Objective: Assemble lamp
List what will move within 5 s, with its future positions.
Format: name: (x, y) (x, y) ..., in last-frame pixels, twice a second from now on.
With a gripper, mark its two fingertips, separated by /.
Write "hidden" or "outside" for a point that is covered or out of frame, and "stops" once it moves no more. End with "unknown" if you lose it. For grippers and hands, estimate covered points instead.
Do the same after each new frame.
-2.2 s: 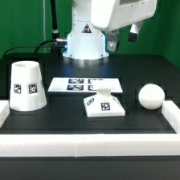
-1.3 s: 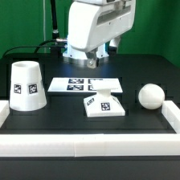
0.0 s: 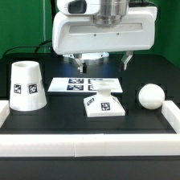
white square lamp base: (104, 101) (104, 101) (104, 101) (104, 101) (105, 101) (111, 106) (123, 111) (144, 116) (153, 119) (155, 120) (153, 120)
gripper: (86, 72)/(118, 70) (83, 83)/(113, 80) (90, 84)/(120, 82) (90, 89)/(120, 86) (94, 90)/(115, 87) (94, 91)/(116, 88) (110, 99)/(133, 96) (135, 104)/(160, 101) (141, 107)/(167, 105) (142, 108)/(169, 106) (132, 106)/(166, 103)

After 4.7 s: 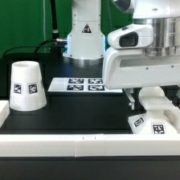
white square lamp base: (155, 120) (151, 120) stops
white lamp bulb: (151, 96) (151, 96) (151, 96) (151, 96) (151, 96) (151, 96) (151, 96) (151, 96) (151, 96) (151, 90) (149, 80)
gripper: (139, 109)/(173, 106) (127, 94)/(161, 92) (123, 87)/(155, 86) (129, 86)/(161, 86) (129, 86)/(161, 85) (132, 84)/(163, 84) (135, 83)/(165, 84) (138, 91)/(168, 92) (136, 99)/(166, 100) (139, 100)/(163, 101) (136, 90)/(160, 90)

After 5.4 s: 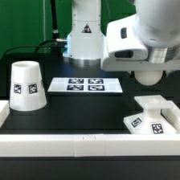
white lamp bulb: (148, 72) (151, 67) (154, 64) (155, 60) (153, 64) (158, 66) (159, 67) (157, 70) (155, 74) (155, 78) (153, 80)
gripper: (134, 76)/(160, 75) (135, 79)/(163, 76) (139, 72)/(169, 69) (140, 63)/(172, 60) (138, 63)/(171, 60) (144, 64)/(175, 61) (149, 65)/(178, 64) (143, 67)/(173, 66) (142, 70)/(170, 68) (141, 76)/(169, 75) (139, 76)/(172, 75)

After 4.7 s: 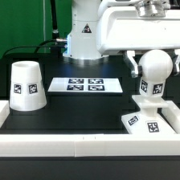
white square lamp base: (148, 119) (148, 119) (148, 119) (148, 119) (148, 119) (148, 119) (148, 119) (150, 119) (154, 119) (156, 121) (156, 121)
white lamp bulb: (154, 79) (154, 80) (154, 80) (155, 80) (155, 80) (155, 80) (154, 80) (155, 79) (156, 80) (160, 80) (160, 82)
gripper: (142, 76)/(170, 75) (137, 76)/(172, 74) (140, 63)/(175, 61) (142, 66)/(177, 63) (142, 68)/(175, 62) (138, 70)/(170, 64) (141, 70)/(167, 66) (141, 70)/(168, 66) (140, 69)/(173, 67) (148, 67)/(176, 69) (151, 67)/(177, 69)

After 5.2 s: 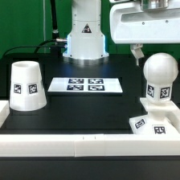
gripper: (146, 67)/(178, 69) (143, 69)/outside (145, 73)/outside (148, 76)/(174, 68) (159, 79)/(168, 70) (165, 81)/(158, 71) (174, 84)/(152, 73) (169, 83)/(152, 74) (164, 82)/(157, 75) (157, 82)/(164, 76) (150, 80)/(173, 77)

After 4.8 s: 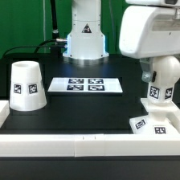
white lamp bulb: (163, 83) (161, 84) (158, 84) (160, 85) (161, 85) stops
gripper: (152, 81)/(170, 77) (145, 80)/(175, 79) (142, 78)/(175, 81) (146, 77)/(176, 82) (149, 76)/outside (146, 75)/outside (145, 78)/outside (148, 80)/(178, 74) (156, 81)/(171, 73) (160, 82)/(162, 73) (172, 84)/(156, 74)

